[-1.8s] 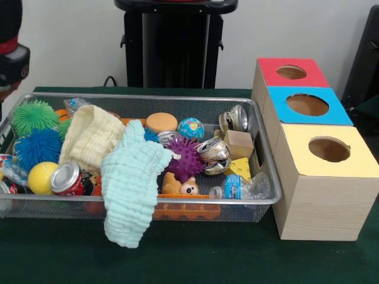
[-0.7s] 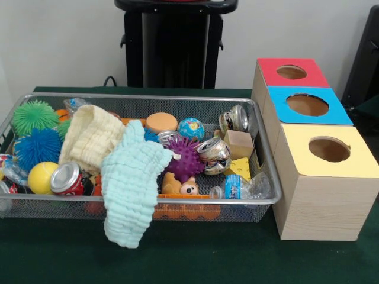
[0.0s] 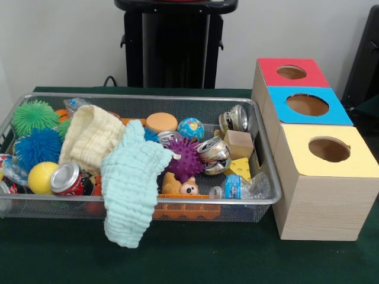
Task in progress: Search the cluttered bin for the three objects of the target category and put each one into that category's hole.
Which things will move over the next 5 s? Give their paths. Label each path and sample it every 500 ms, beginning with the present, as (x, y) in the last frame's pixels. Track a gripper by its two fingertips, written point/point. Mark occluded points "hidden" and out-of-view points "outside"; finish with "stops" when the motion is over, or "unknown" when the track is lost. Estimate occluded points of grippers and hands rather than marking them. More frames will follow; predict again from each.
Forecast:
gripper: outside outside outside outside outside outside outside outside (0, 138)/(0, 138) (18, 141)/(18, 141) (18, 146)/(31, 137)

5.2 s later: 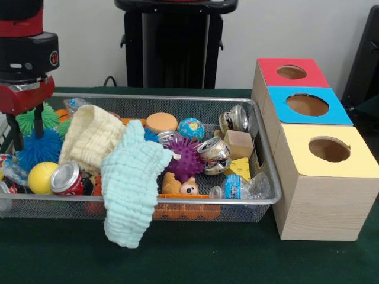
blue spiky ball: (40, 151) (38, 150) (25, 145) (35, 151) (38, 152) stops
gripper: (22, 147)/(36, 137) (18, 150)/(32, 140) outside outside outside outside outside/(3, 128) outside outside outside outside

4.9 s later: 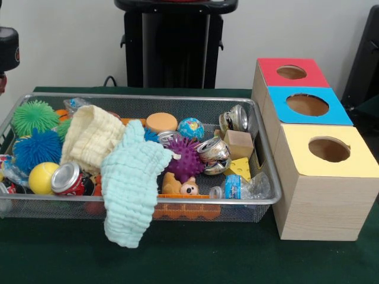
yellow tennis ball: (46, 179) (46, 179) (46, 179) (46, 179) (46, 179) (46, 179) (48, 179) (59, 180) (73, 183) (73, 187) (67, 190)
crushed red soda can: (72, 181) (72, 181) (72, 181) (72, 181) (72, 181) (72, 181) (73, 181) (83, 181) (97, 182) (99, 182) (95, 182)
mint green cloth: (132, 183) (132, 183) (132, 183) (132, 183) (132, 183) (132, 183) (132, 183) (134, 183) (139, 183) stops
gripper: outside outside outside (8, 159)/(10, 147) (14, 165)/(15, 153) (16, 171)/(17, 160) (21, 177)/(20, 165) (33, 191)/(29, 178) (60, 201)/(56, 186) (55, 201)/(56, 185) (15, 171)/(20, 156)

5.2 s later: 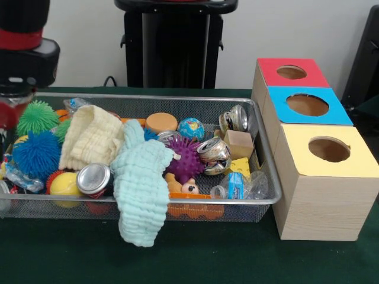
blue spiky ball: (37, 155) (37, 155) (37, 155) (37, 155) (37, 155) (37, 155) (38, 155) (38, 156) (38, 156) (45, 158) (50, 164)
crushed bluish plastic bottle: (23, 178) (23, 178) (23, 178) (23, 178) (23, 178) (23, 178) (23, 178) (25, 179) (25, 179) (26, 181) (28, 186)
gripper: (3, 162)/(10, 147) outside outside outside outside outside/(5, 139) (13, 159)/(22, 147) (11, 164)/(21, 152) (12, 165)/(21, 153) (20, 164)/(28, 152) (27, 181)/(34, 169)

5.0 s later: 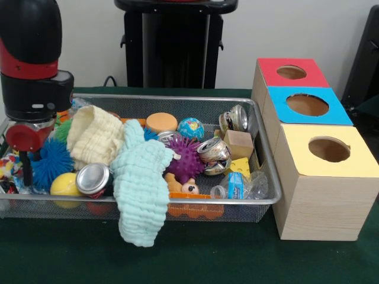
blue spiky ball: (50, 164) (48, 164) (48, 164) (45, 162) (38, 158) stops
gripper: (27, 181)/(34, 169) (23, 179)/(30, 167) (23, 179)/(30, 167) (21, 175)/(28, 163) (2, 150)/(11, 138) outside outside outside outside outside outside

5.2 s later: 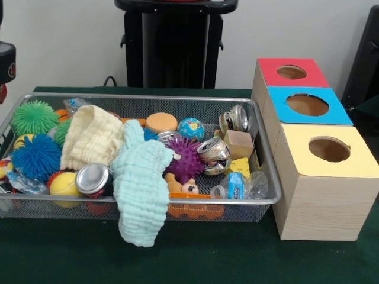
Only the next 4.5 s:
crushed bluish plastic bottle: (27, 183) (27, 183) (27, 183) (27, 183) (27, 181) (27, 180) (28, 181) (29, 183) (30, 182) (32, 177)
multicoloured rope ball: (2, 169) (2, 169) (2, 169) (2, 170) (1, 174) (1, 177) (1, 182) (2, 185) (4, 184) (9, 182)
crushed red soda can: (7, 196) (7, 196) (7, 196) (7, 196) (11, 196) (12, 196) (15, 199) (17, 202) (19, 202) (24, 201)
gripper: outside outside outside/(4, 148) outside/(3, 158) outside/(6, 175) outside/(7, 178) (2, 192)/(2, 192) (1, 192)/(1, 192) (1, 192)/(1, 192) outside

